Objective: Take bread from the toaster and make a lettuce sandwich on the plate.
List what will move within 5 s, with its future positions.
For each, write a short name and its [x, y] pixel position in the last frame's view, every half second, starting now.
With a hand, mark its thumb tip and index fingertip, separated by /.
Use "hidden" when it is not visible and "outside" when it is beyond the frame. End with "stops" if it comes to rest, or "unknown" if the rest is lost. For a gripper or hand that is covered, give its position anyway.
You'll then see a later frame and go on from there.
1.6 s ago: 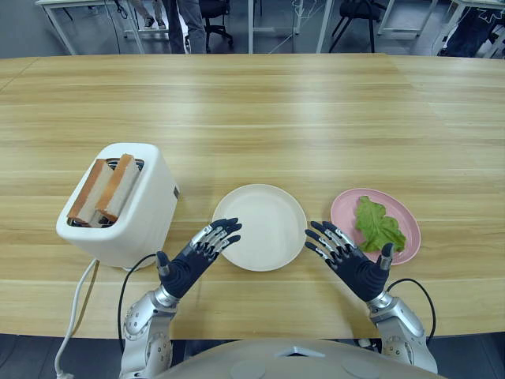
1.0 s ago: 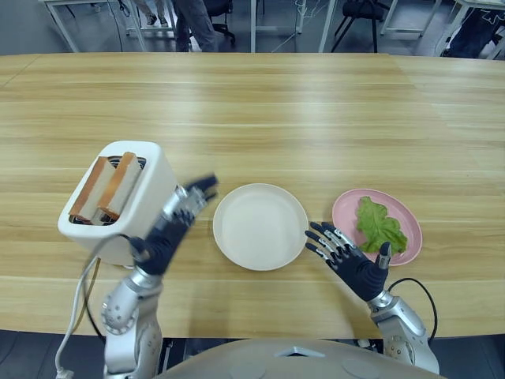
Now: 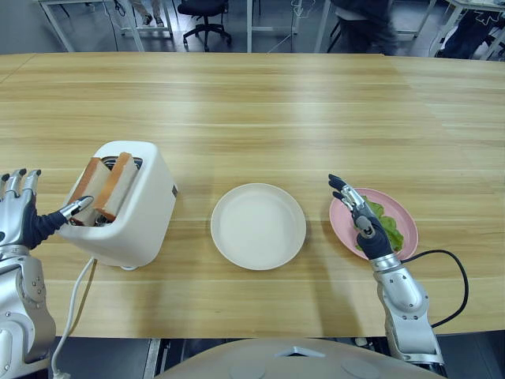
white bread slice: [95, 198] [97, 193] [100, 188] [101, 186] [102, 190] [103, 192] [105, 192] [107, 191] [105, 185] [87, 158] [102, 131]
white bread slice: [120, 192] [124, 190] [128, 188] [130, 187] stops
white toaster: [120, 205] [123, 203] [127, 202] [129, 201] stops
left robot hand: [92, 198]/[39, 171] [94, 195]/[54, 175] [97, 192]/[68, 179] [100, 188]/[73, 174] [102, 185]/[63, 158] [106, 185]/[60, 154] [108, 190]/[68, 163] [108, 190]/[80, 168] [102, 184]/[88, 171] [79, 159]/[58, 147] [94, 128]/[72, 113]
right robot hand: [361, 220]/[330, 175] [360, 220]/[332, 175] [359, 219]/[335, 175] [358, 218]/[340, 173] [356, 215]/[351, 168] [355, 214]/[356, 166] [354, 215]/[354, 168] [352, 217]/[351, 170] [350, 217]/[350, 169] [350, 216]/[351, 168] [351, 220]/[362, 173]

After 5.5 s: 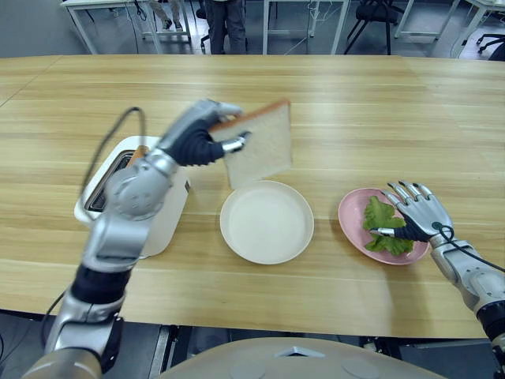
white bread slice: [255, 144] [281, 205] [274, 232] [268, 228] [268, 223] stops
green lettuce leaf: [385, 227] [385, 227] [384, 227] [383, 228] [380, 226] [376, 221] [375, 221] [374, 220] [373, 221] [358, 220] [328, 207]
pink plate: [383, 226] [383, 226] [383, 225] [381, 226] [380, 228] [380, 228] [380, 228] [379, 229] [372, 233] [375, 232] [377, 233]
left robot hand: [249, 134]/[241, 112] [276, 190]/[272, 177] [273, 216]/[262, 205] [272, 210]/[256, 190] [250, 193]/[232, 159] [196, 178]/[165, 136] [146, 182]/[100, 142] [145, 188]/[99, 149] [138, 188]/[91, 150] [137, 189]/[91, 155] [137, 196]/[99, 174]
right robot hand: [370, 231]/[382, 192] [376, 238]/[385, 199] [375, 237]/[386, 205] [377, 232]/[383, 210] [380, 221]/[378, 205] [377, 210]/[376, 194] [373, 230]/[378, 198] [380, 237]/[389, 205] [380, 232]/[381, 214] [370, 220]/[370, 205] [335, 204]/[336, 187]

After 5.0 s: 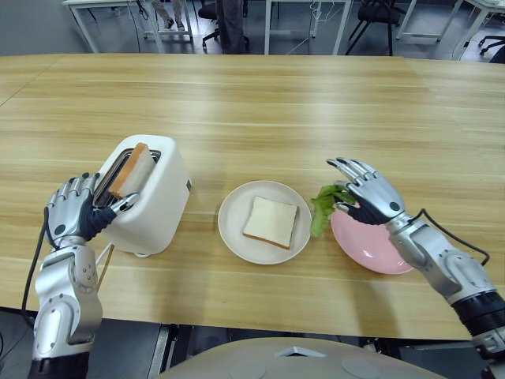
white bread slice: [135, 177] [138, 172] [138, 168] [138, 164] [130, 155] [148, 134] [220, 152] [266, 203] [267, 210] [262, 211] [263, 211]
green lettuce leaf: [328, 207] [282, 221] [275, 220] [276, 217] [273, 216] [270, 212] stops
left robot hand: [137, 196]/[99, 174] [143, 186]/[111, 167] [142, 177]/[120, 162] [143, 166]/[122, 152] [131, 148]/[106, 132] [143, 121]/[116, 98] [215, 136]/[194, 113] [263, 186]/[253, 171] [259, 194]/[250, 183] [250, 192]/[236, 169] [234, 177]/[215, 126]
right robot hand: [335, 204]/[336, 187] [291, 214]/[288, 199] [285, 212]/[281, 198] [286, 212]/[281, 193] [279, 211]/[274, 180] [289, 199]/[289, 151] [311, 224]/[307, 163] [298, 268]/[282, 206] [279, 272]/[263, 221] [267, 263]/[255, 221] [265, 251]/[257, 221]

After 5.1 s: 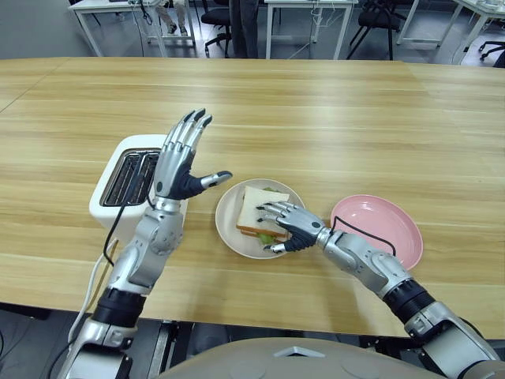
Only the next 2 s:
white bread slice: [264, 219] [267, 219] [267, 219] [271, 192] [273, 175]
white bread slice: [263, 211] [266, 211] [266, 211] [269, 185] [271, 170]
green lettuce leaf: [267, 214] [269, 213] [269, 213] [272, 188] [274, 173]
cream plate: [261, 219] [261, 219] [261, 219] [266, 190] [269, 173]
left robot hand: [231, 174]/[211, 118] [219, 208]/[223, 192] [236, 308]/[244, 298] [236, 244]/[241, 235] [236, 205]/[240, 197]
right robot hand: [264, 249]/[257, 220] [287, 216]/[280, 204] [279, 302]/[272, 295] [281, 244]/[276, 239] [282, 209]/[279, 205]

